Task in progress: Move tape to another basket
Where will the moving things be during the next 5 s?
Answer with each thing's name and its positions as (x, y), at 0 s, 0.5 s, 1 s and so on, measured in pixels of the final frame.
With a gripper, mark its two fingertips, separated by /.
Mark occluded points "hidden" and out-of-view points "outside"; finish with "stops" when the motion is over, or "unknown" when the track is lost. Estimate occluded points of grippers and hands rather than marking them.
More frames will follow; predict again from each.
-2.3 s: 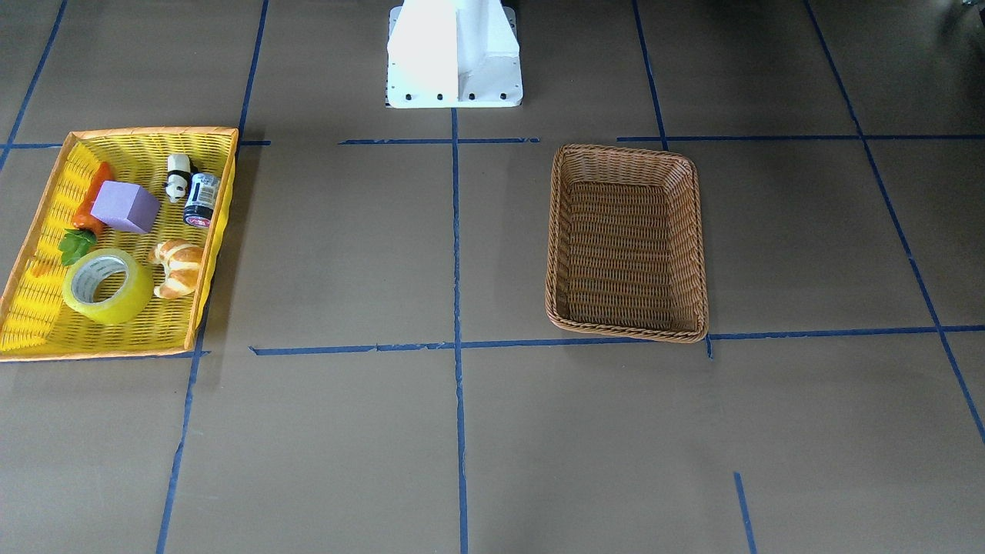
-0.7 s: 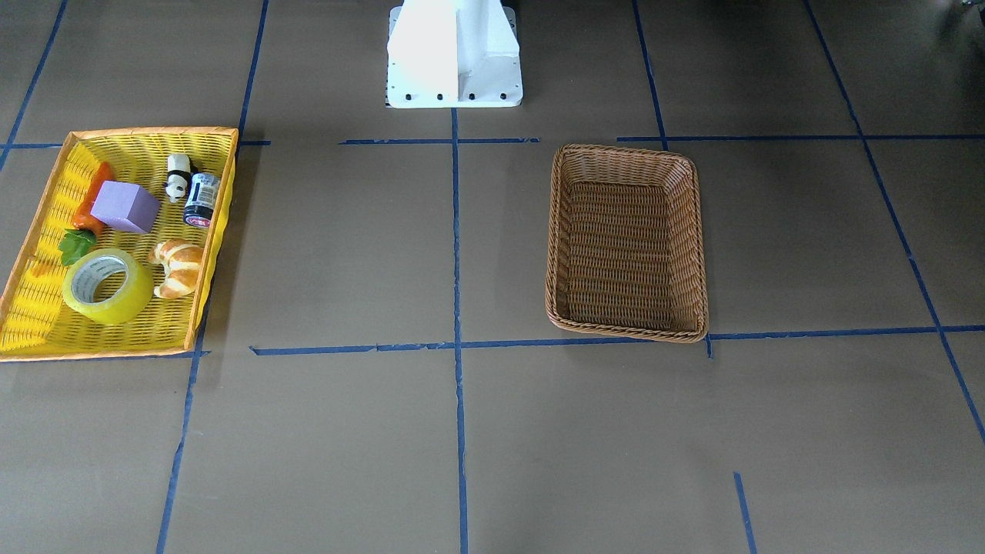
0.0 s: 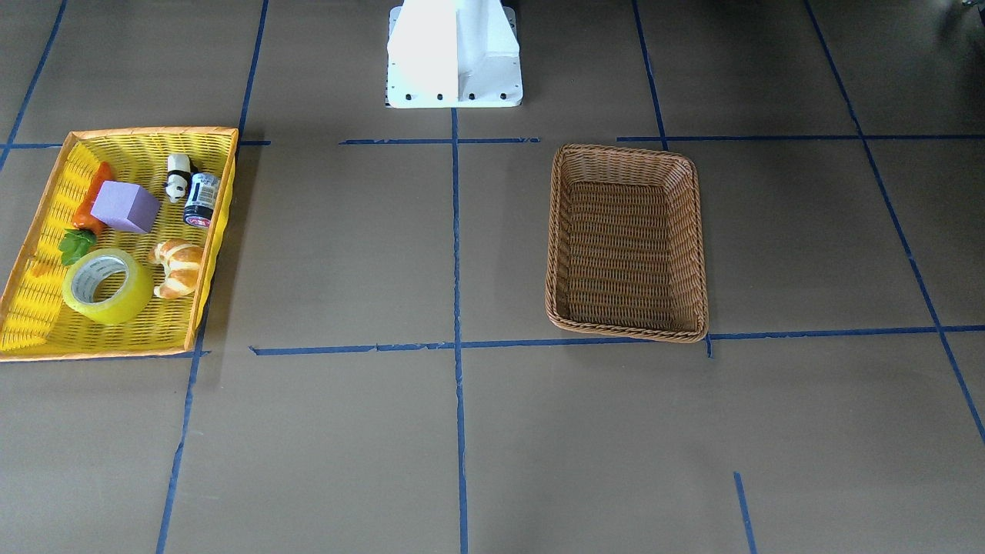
yellow tape roll: (108, 286) (108, 286) (108, 286) (108, 286) (108, 286) (108, 286) (104, 287) (99, 289) (124, 276) (203, 250) (282, 224)
robot's left gripper: outside outside outside outside outside outside outside outside outside outside (901, 213)/(861, 204)
robot's right gripper: outside outside (60, 236)/outside (87, 271)/(22, 281) (107, 283)/(45, 292) (110, 289)/(51, 297) (97, 293)/(74, 297) (78, 297)/(66, 299) (86, 289)/(73, 291) (180, 270)/(168, 273) (269, 238)/(261, 241)

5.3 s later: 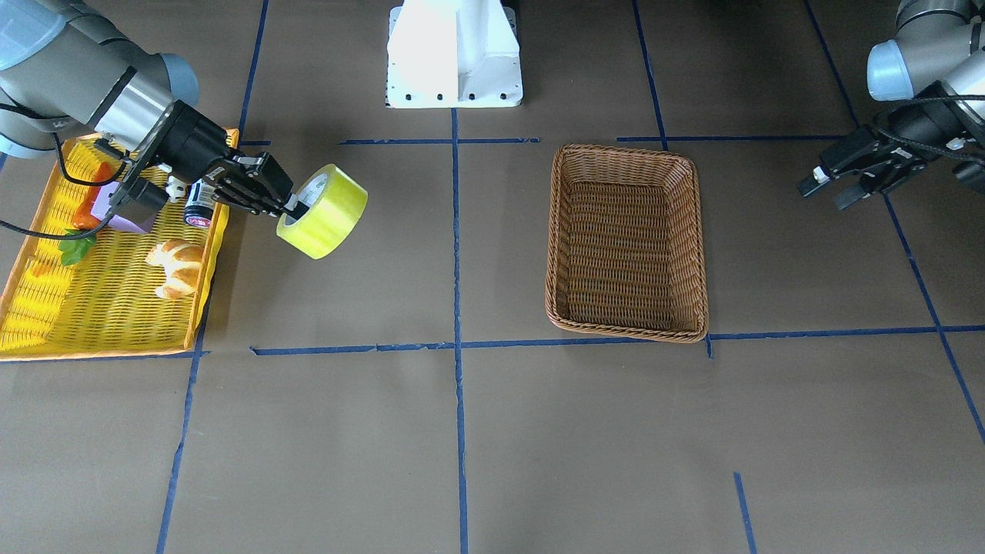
yellow tape roll: (322, 211) (369, 151) (409, 91) (443, 39) (451, 30) (460, 21) (468, 12) (469, 9) stops
robot's left gripper: (833, 205)/(801, 194) (738, 180)/(720, 167) (636, 129)/(631, 109) (562, 60)/(552, 34) (530, 16)/outside (505, 7)/outside outside outside outside outside outside
robot's right gripper: (308, 218)/(302, 221) (364, 163)/(360, 168) (404, 102)/(403, 109) (442, 54)/(440, 62) (454, 39)/(451, 47) (455, 30)/(453, 38) (458, 25)/(455, 33) (459, 22)/(457, 30) (461, 17)/(458, 25) (461, 7)/(455, 30) outside/(445, 35)

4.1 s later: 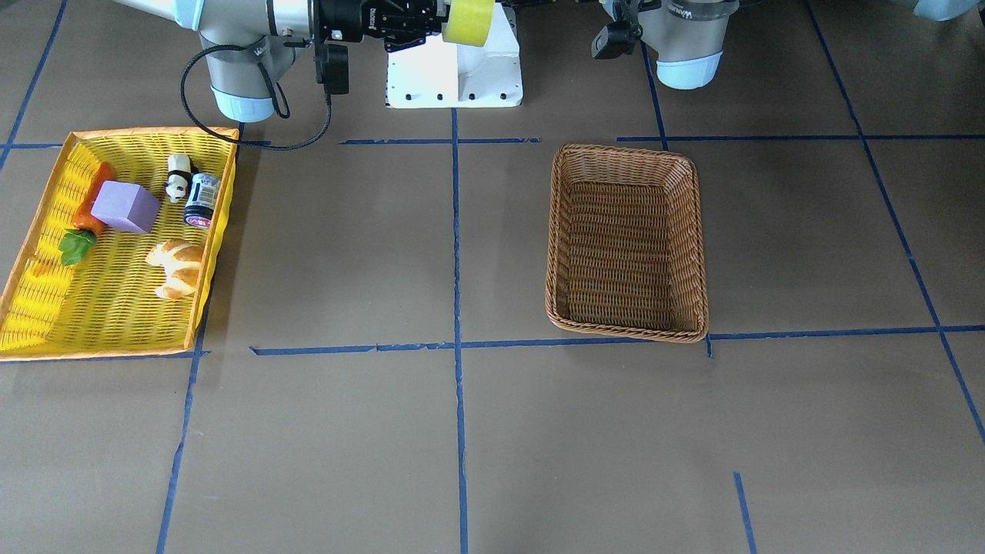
yellow tape roll: (471, 6) (472, 5) (472, 5) (495, 21) (526, 44) (554, 72) (573, 120) (592, 154) (610, 189) (630, 226) (632, 248)
robot's left gripper: outside outside outside outside (512, 4)/outside (542, 69)/(540, 65) (557, 118)/(550, 116) (582, 155)/(573, 154) (589, 187)/(578, 186) (604, 227)/(592, 227) (611, 240)/(599, 240)
robot's right gripper: (461, 16)/(458, 25) (460, 1)/(450, 33) outside/(445, 34) outside/(444, 34) (436, 7)/(426, 51) (355, 92)/(330, 133) (277, 190)/(233, 214) (229, 265)/(168, 274) (173, 245)/(95, 254) (117, 238)/(36, 245) (84, 233)/(3, 239)

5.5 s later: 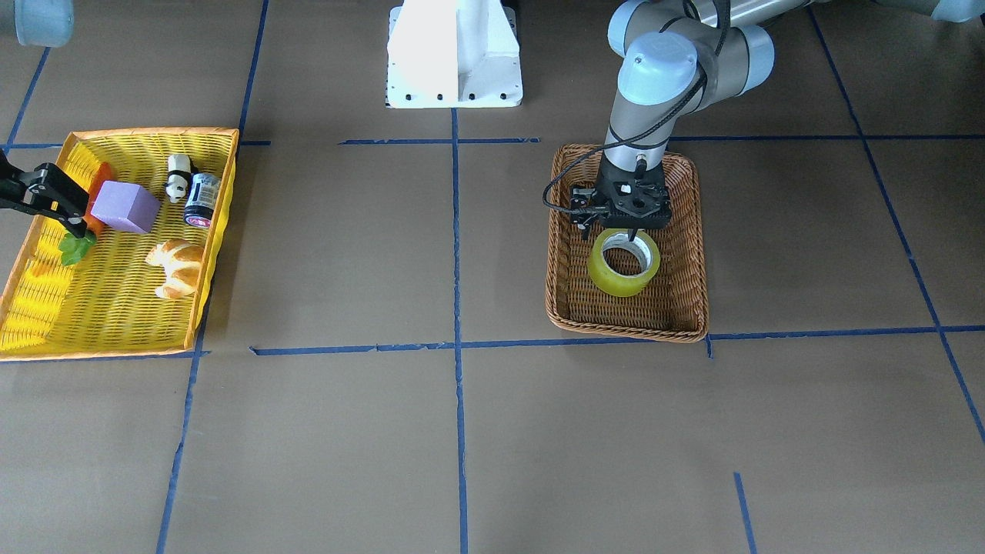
robot's left gripper: (626, 236)/(585, 235) (656, 233)/(599, 229) (758, 241)/(698, 233) (905, 242)/(844, 229) outside/(945, 232) outside outside stops
robot's right gripper: (81, 231)/outside (48, 225)/outside outside outside outside outside outside outside stops

